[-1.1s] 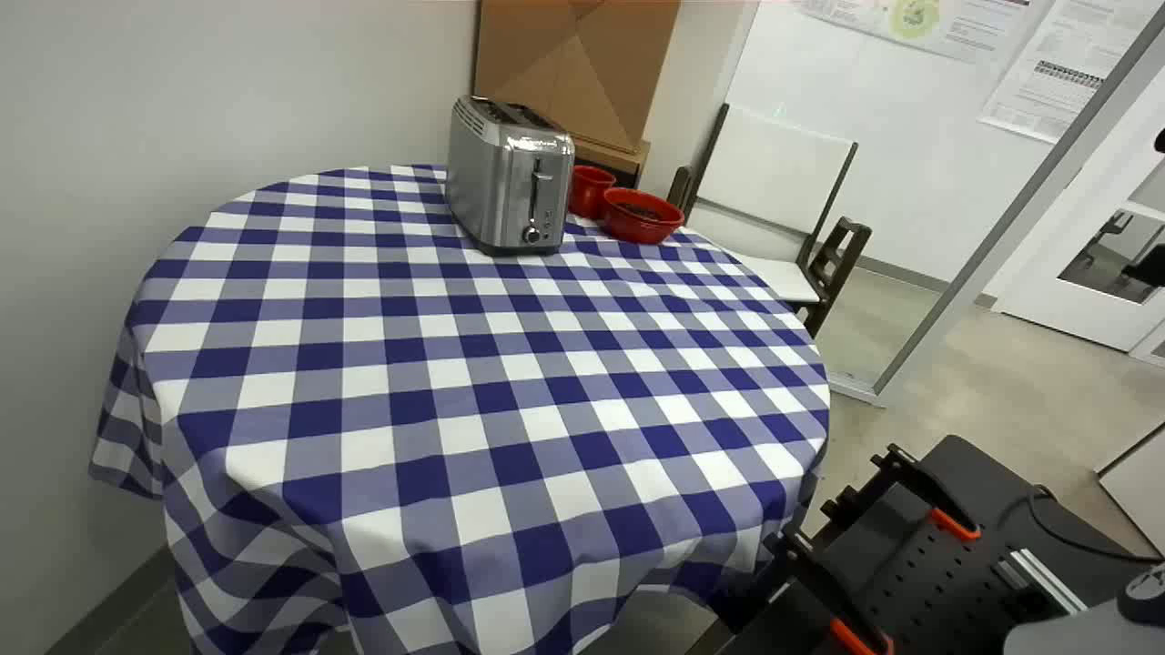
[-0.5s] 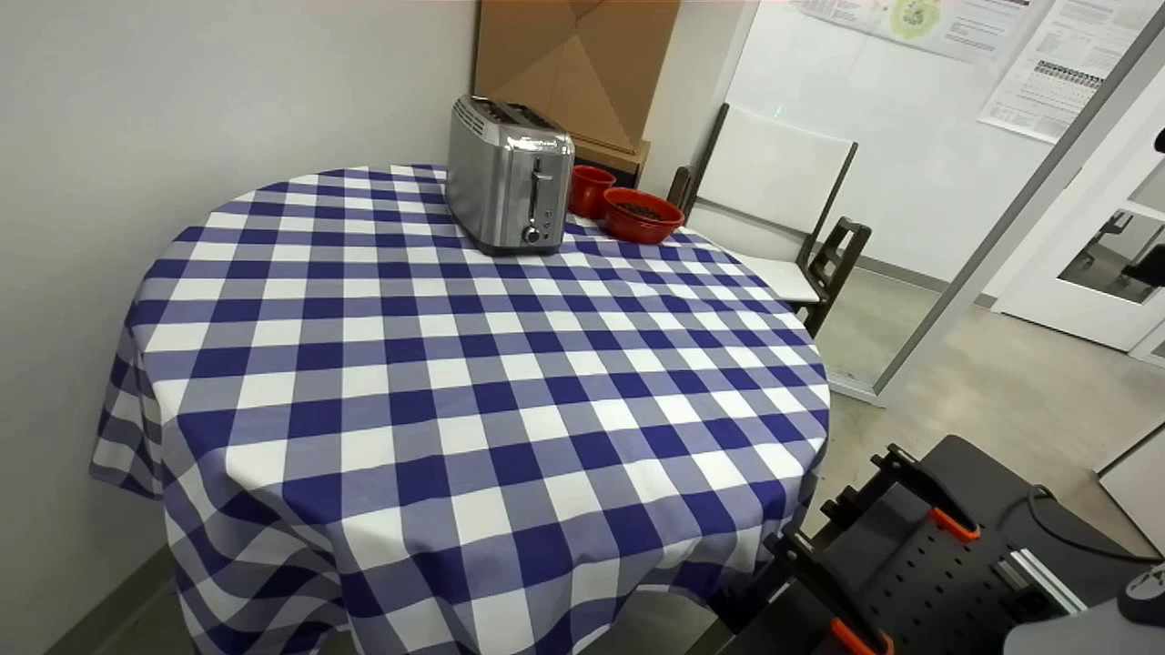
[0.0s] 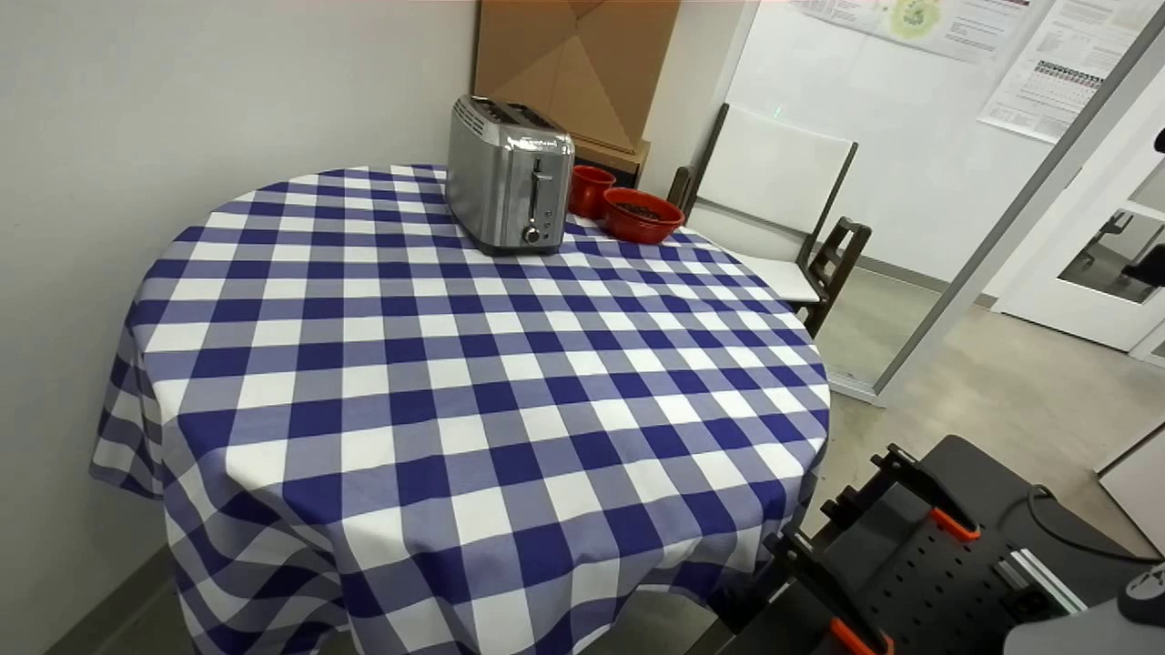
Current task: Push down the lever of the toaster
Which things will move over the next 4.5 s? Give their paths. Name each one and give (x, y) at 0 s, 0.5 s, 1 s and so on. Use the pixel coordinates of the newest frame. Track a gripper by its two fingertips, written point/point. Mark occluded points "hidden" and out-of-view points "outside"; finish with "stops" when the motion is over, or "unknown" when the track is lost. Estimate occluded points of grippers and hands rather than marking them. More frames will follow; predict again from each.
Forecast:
toaster lever: (542, 176) (542, 176) (542, 176) (542, 176) (541, 184) (539, 198) (536, 213) stops
gripper: outside (637, 40)/(587, 39) (603, 93)/(584, 94) (569, 130)/(569, 130) (555, 163)/(555, 163) (548, 179)/(547, 179) (544, 210)/(544, 210) (551, 216)/(551, 216) (557, 226)/(538, 228) (569, 161)/(515, 160)

